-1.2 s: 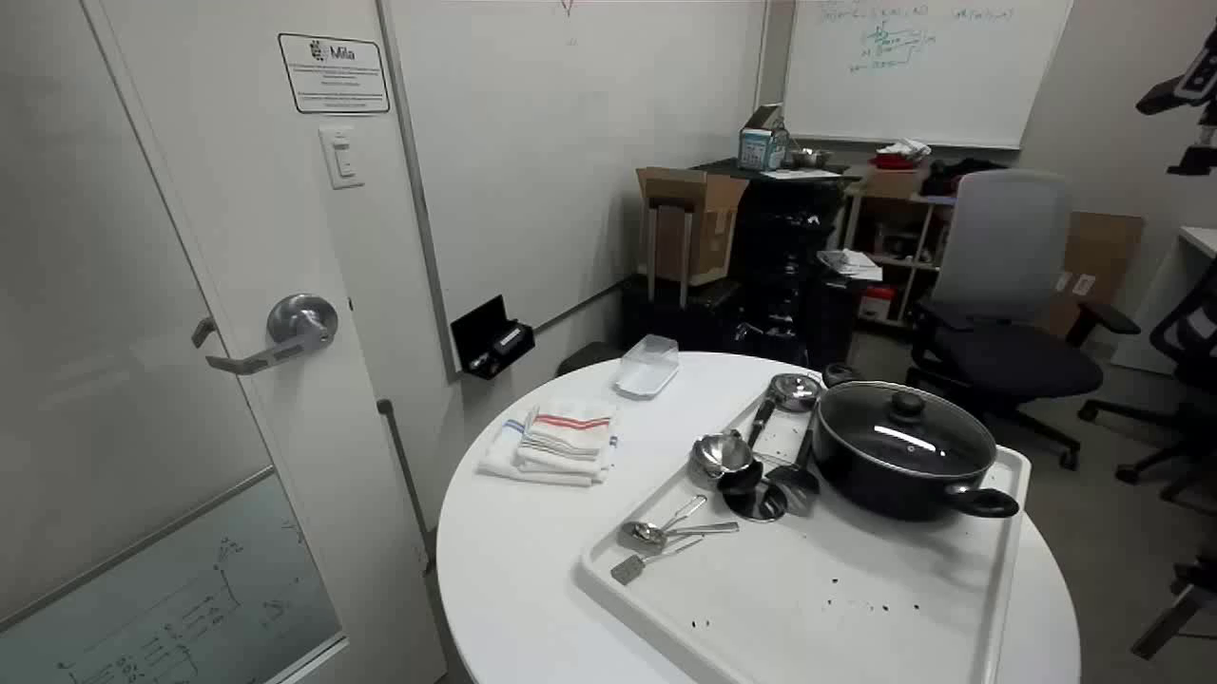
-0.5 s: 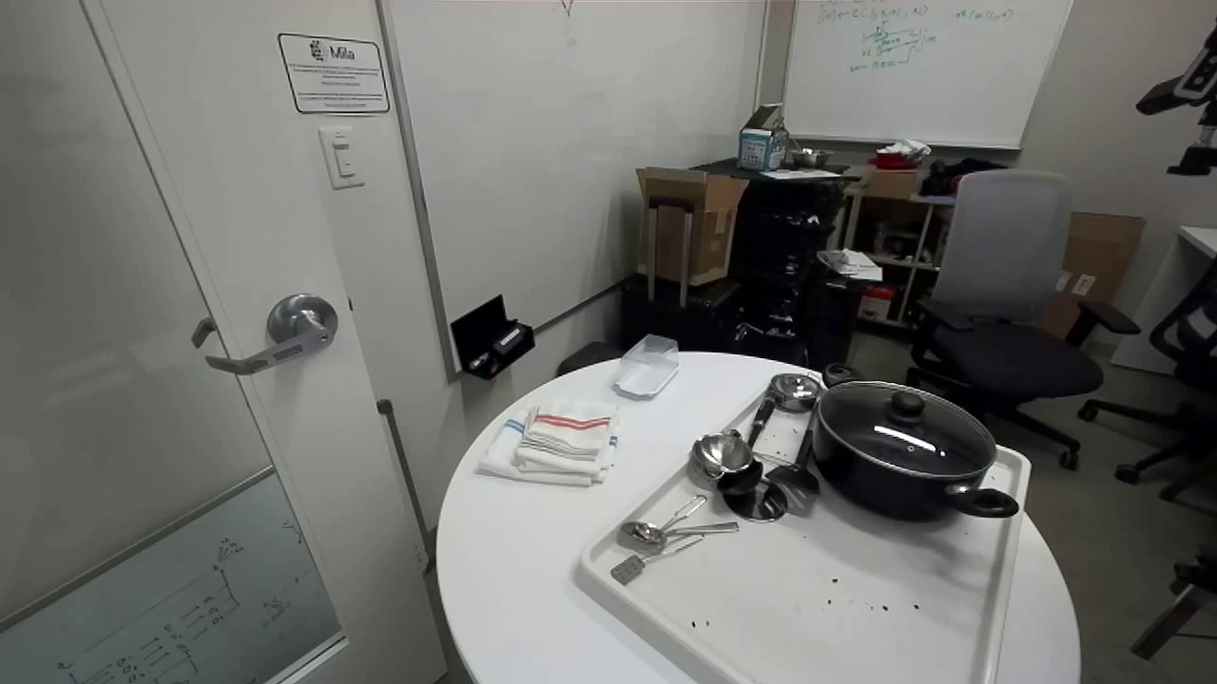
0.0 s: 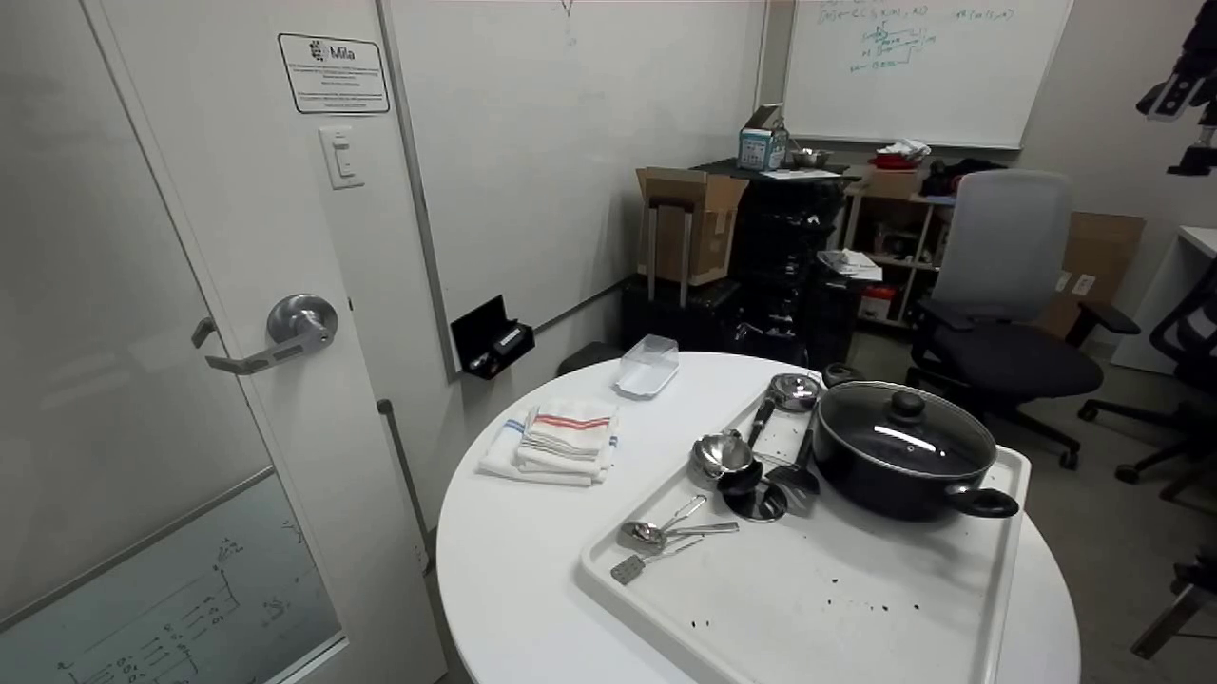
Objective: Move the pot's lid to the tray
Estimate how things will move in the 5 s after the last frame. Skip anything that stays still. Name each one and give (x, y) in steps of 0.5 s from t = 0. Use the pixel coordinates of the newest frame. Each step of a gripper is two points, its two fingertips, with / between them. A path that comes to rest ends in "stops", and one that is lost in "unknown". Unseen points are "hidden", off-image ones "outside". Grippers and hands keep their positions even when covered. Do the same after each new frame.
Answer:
gripper: (1163, 106)/(1157, 119) (1086, 159)/(1078, 175) (1020, 223)/(1012, 243) (981, 277)/(973, 300) (958, 319)/(950, 345) (942, 347)/(936, 374) (928, 369)/(922, 398) (924, 383)/(919, 412) (921, 395)/(918, 417) stops

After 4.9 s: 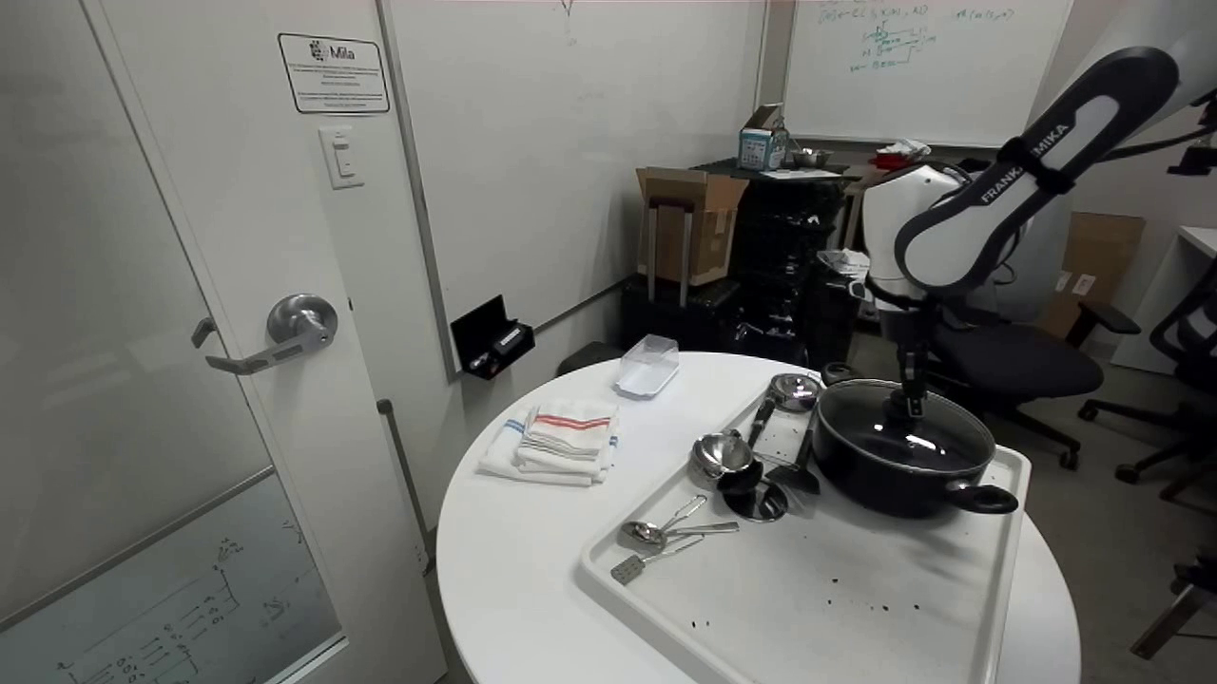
glass pot lid with black knob: (905, 427) (911, 418) (917, 414) (906, 461) (895, 507) (887, 541) (878, 563) (866, 580) (857, 591) stops
gripper: (919, 399)/(918, 414) (921, 386)/(922, 401) (923, 381)/(929, 398) (909, 413)/(924, 436) (893, 460)/(914, 490) (882, 490)/(905, 523) (872, 514)/(894, 547) (860, 533)/(882, 565) (857, 544)/(877, 576) (857, 533)/(887, 579) (878, 506)/(924, 565)

